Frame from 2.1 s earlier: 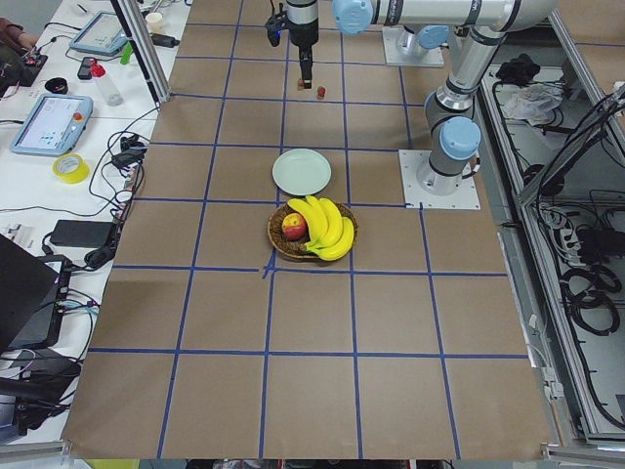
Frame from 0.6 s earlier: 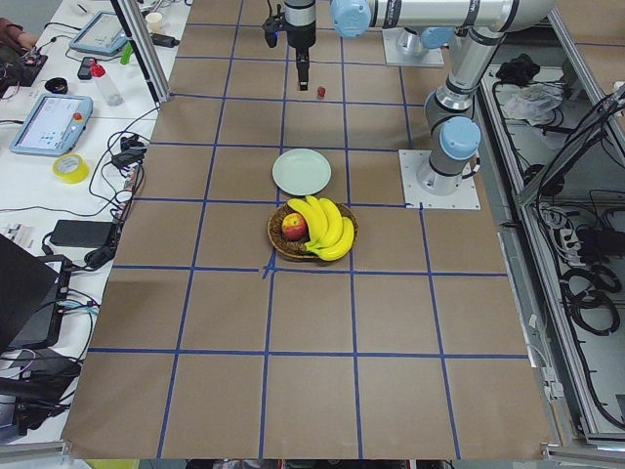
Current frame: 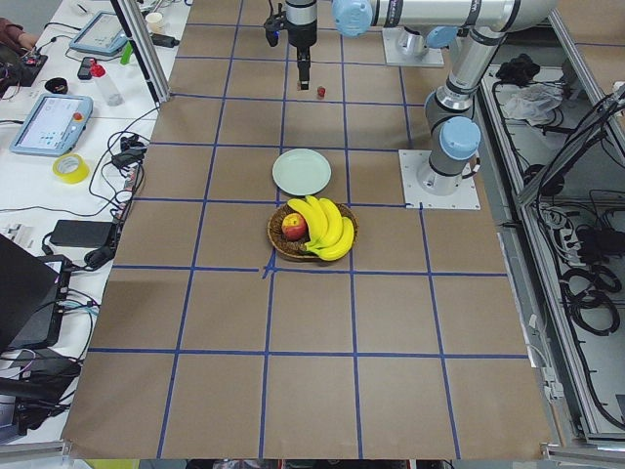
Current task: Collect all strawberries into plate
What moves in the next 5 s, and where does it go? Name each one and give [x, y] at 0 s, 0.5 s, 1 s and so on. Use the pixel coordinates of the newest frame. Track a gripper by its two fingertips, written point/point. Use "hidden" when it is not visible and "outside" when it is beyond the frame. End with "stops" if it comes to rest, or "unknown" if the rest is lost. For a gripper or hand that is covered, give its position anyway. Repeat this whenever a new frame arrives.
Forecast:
red strawberry: [321, 92] [321, 92] [321, 92] [321, 92] [321, 92] [312, 92] [306, 98] [305, 109] [304, 120] stops
robot's right gripper: [297, 42]/[301, 27] [302, 56]/[306, 42] [313, 84]/[317, 70] [317, 101]/[321, 89] [319, 101]/[322, 94] [316, 98]/[318, 93] [303, 108]/[305, 104] [304, 124]/[306, 119] [295, 111]/[300, 99] [288, 84]/[294, 71] [296, 87]/[301, 74]

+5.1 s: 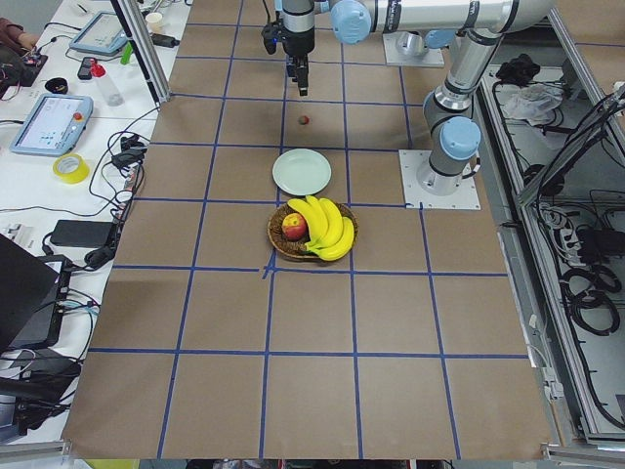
red strawberry: hidden hidden hidden [295, 97] [294, 104] [293, 111] stops
robot's right gripper: [298, 88]/[302, 76] [304, 90]/[305, 85] [298, 89]/[300, 85] [296, 107]/[298, 103] [294, 115]/[297, 111] [293, 100]/[298, 89] [289, 63]/[294, 51] [292, 40]/[295, 27] [300, 38]/[300, 26] [309, 48]/[308, 39] [308, 43]/[308, 39]

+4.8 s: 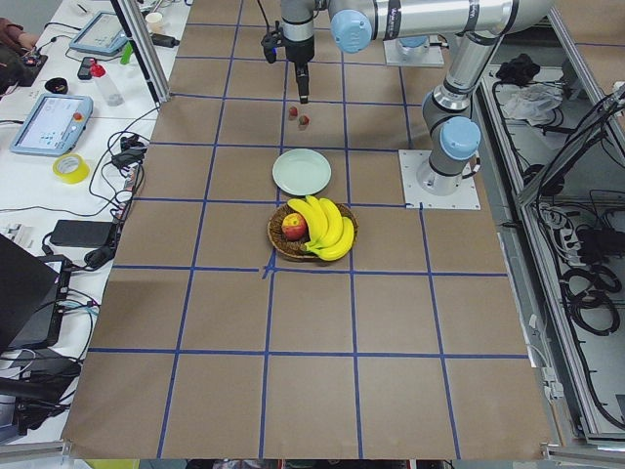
robot's left gripper: [304, 105]/[302, 86] [304, 103]/[300, 84] [307, 107]/[303, 88] [304, 112]/[301, 93] [303, 113]/[300, 94] [303, 113]/[300, 94] [303, 113]/[300, 94] [303, 114]/[299, 95] [303, 114]/[299, 95] [294, 114]/[293, 95] [284, 106]/[287, 88]
robot's right gripper: [309, 45]/[309, 41] [303, 43]/[303, 39] [298, 61]/[298, 57] [295, 89]/[297, 85] [298, 107]/[301, 104] [304, 115]/[306, 112] [302, 115]/[307, 108] [292, 85]/[298, 74] [284, 27]/[286, 13] outside outside

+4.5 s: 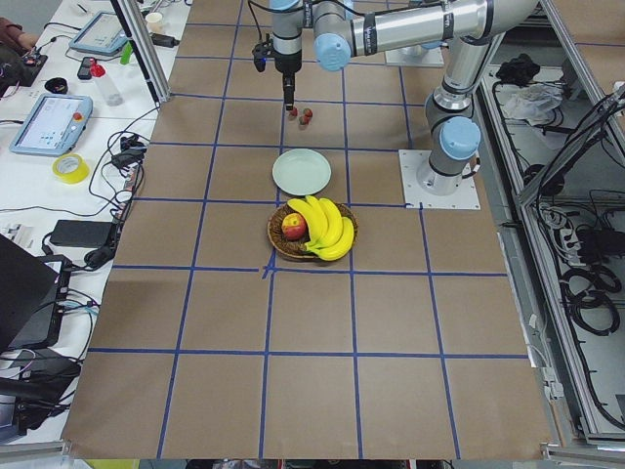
red strawberry: [293, 111] [293, 111] [293, 111] [293, 111] [293, 111] [293, 111] [292, 109] [291, 117] [290, 140] [289, 162] [285, 169]
robot's left gripper: [292, 113]/[291, 94] [283, 106]/[286, 88] [277, 104]/[282, 86] [280, 111]/[286, 93] [285, 118]/[291, 100] [287, 120]/[292, 104] [288, 116]/[290, 110] [277, 107]/[280, 101] [267, 129]/[270, 123] [282, 167]/[284, 160] [295, 182]/[297, 175]

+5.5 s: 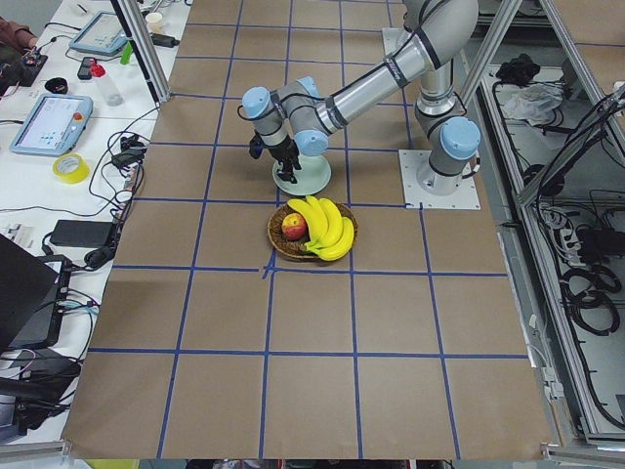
red strawberry: hidden hidden [304, 120] [304, 120] [304, 120] [304, 120] [304, 120] [286, 126] [282, 140] [292, 161] [296, 173]
robot's left gripper: [295, 184]/[299, 171] [287, 163]/[292, 144] [294, 127]/[294, 108] [300, 120]/[299, 102] [304, 128]/[301, 109] [305, 130]/[302, 114] [304, 126]/[302, 120] [285, 123]/[284, 117] [280, 150]/[280, 143] [292, 170]/[292, 164] [297, 175]/[296, 169]

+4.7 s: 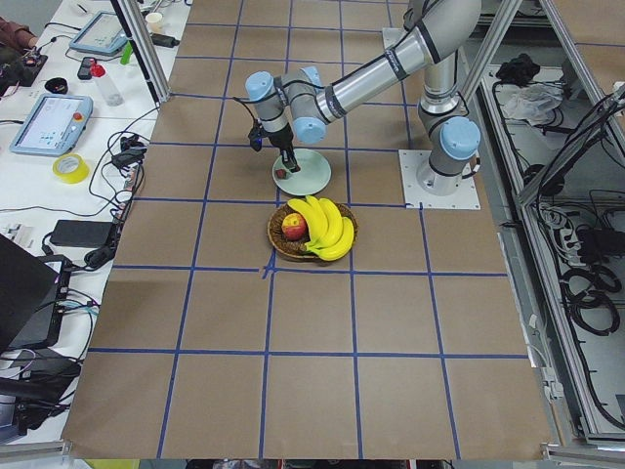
red strawberry: [295, 168] [296, 176] [298, 184] stops
red strawberry: hidden hidden hidden hidden [308, 113] [308, 113] [308, 113] [308, 112] [305, 109] [294, 109] [291, 135]
robot's left gripper: [295, 172]/[295, 166] [297, 175]/[296, 168] [293, 171]/[292, 153] [287, 138]/[286, 120] [292, 114]/[293, 96] [300, 117]/[303, 99] [306, 119]/[309, 101] [309, 120]/[311, 105] [308, 115]/[309, 109] [288, 114]/[288, 107] [282, 146]/[283, 139]

